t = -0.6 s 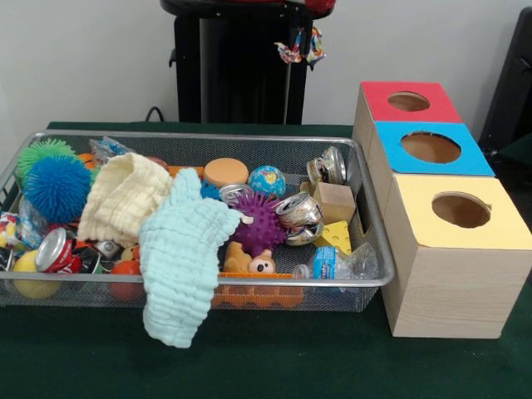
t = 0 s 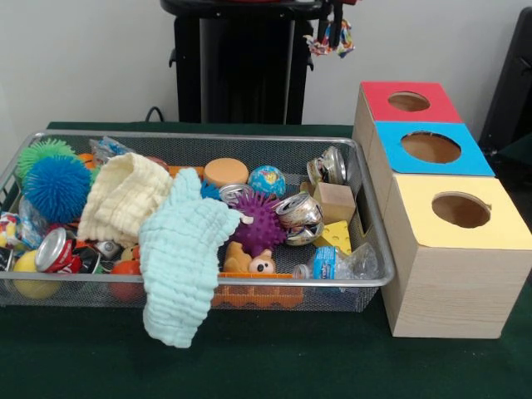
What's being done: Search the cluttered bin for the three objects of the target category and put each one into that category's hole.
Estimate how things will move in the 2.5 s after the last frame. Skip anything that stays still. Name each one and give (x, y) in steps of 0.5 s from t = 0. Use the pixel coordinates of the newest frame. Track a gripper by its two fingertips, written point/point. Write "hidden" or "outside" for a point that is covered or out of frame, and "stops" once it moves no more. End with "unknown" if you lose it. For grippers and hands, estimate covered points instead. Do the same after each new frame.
colorful crumpled wrapper: (331, 40) (356, 35) (367, 35) (377, 35) (382, 39) (384, 38)
gripper: (324, 44)/(324, 44) (347, 39)/(347, 39) (358, 39)/(358, 39) (369, 39)/(369, 39) (373, 42)/(373, 42) (374, 42)/(374, 42)

